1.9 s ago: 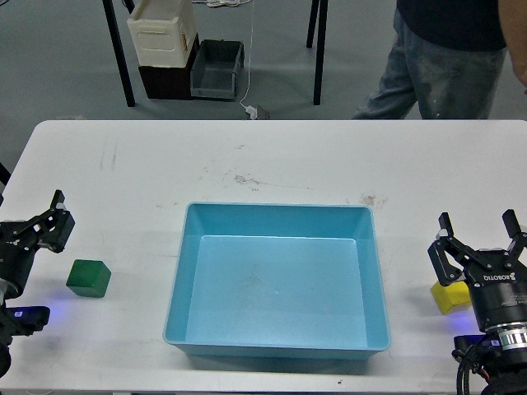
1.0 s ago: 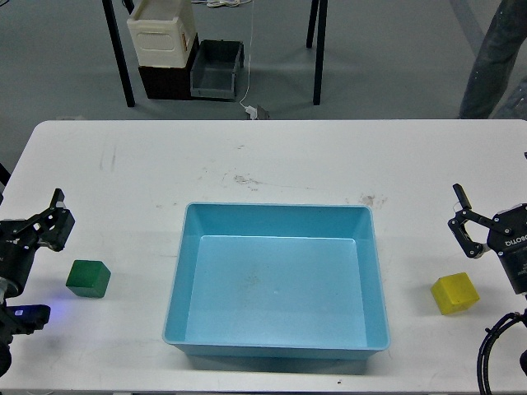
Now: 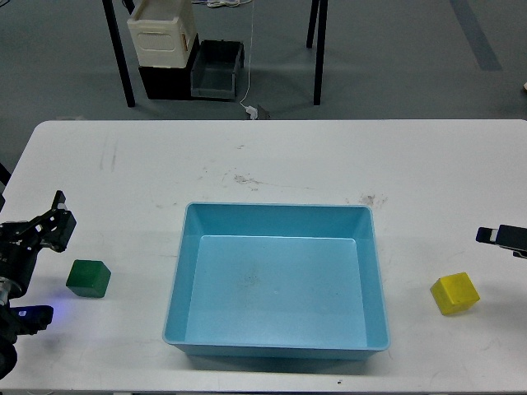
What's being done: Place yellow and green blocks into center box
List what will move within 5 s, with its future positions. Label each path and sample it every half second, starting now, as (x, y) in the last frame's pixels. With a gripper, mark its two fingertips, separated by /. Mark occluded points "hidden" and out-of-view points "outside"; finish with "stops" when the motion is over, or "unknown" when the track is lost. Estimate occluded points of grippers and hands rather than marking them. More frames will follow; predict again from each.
yellow block: (455, 294) (455, 294) (455, 294) (455, 294) (454, 294) (462, 272) (485, 217) (502, 85) (401, 116) (339, 232) (315, 284)
left gripper: (59, 193)/(1, 197) (56, 196)/(0, 200) (58, 197)/(0, 201) (56, 198)/(0, 202) (55, 199)/(0, 204) (53, 201)/(0, 206) (53, 203)/(0, 207) (53, 203)/(0, 207) stops
right gripper: (483, 233)/(478, 235) (469, 249)/(464, 252) (439, 260)/(433, 262) (438, 271)/(432, 277) (437, 281)/(432, 291) (447, 266)/(443, 277) (472, 216)/(469, 224) (493, 88)/(490, 94) (417, 105)/(395, 137) (350, 215)/(339, 251) (324, 267)/(316, 300)

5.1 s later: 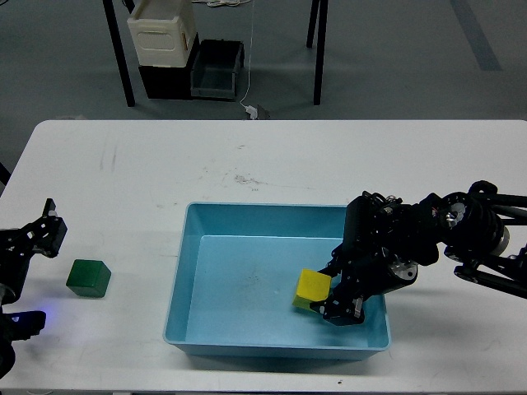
green block: (88, 278) (88, 278) (88, 278) (88, 278) (88, 278) (88, 278) (88, 278) (88, 278) (91, 278) (94, 277) (92, 247)
left gripper: (49, 200)/(0, 204) (37, 202)/(0, 205) (25, 175)/(0, 175) outside outside (71, 156)/(35, 138) (94, 269)/(65, 235) (92, 289)/(64, 255) (100, 294)/(73, 263) (110, 296)/(85, 267) (103, 263)/(80, 240)
right gripper: (321, 273)/(313, 306) (310, 238)/(292, 277) (317, 130)/(288, 160) (306, 47)/(300, 41) (431, 62)/(456, 20) (497, 133)/(525, 99) (496, 154)/(525, 121) (497, 164)/(525, 131) (496, 170)/(525, 137) (495, 173)/(525, 142) (495, 174)/(525, 142)

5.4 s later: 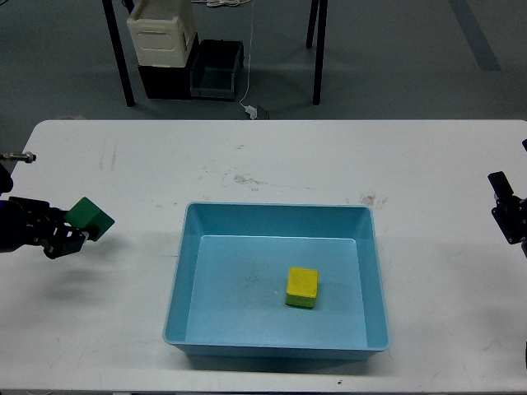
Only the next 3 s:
green block: (89, 219) (172, 203) (260, 247) (251, 281) (236, 290) stops
left gripper: (96, 233)/(74, 216) (175, 220)/(158, 193) (259, 264)/(252, 231) (270, 282)/(266, 243) (268, 135)/(264, 150) (127, 104)/(74, 62) (61, 148)/(0, 156)
right gripper: (495, 175)/(525, 143) (489, 178)/(521, 146) (482, 180)/(516, 147) (481, 178)/(521, 145) (484, 172)/(525, 152) (479, 179)/(525, 171) (488, 199)/(525, 195)

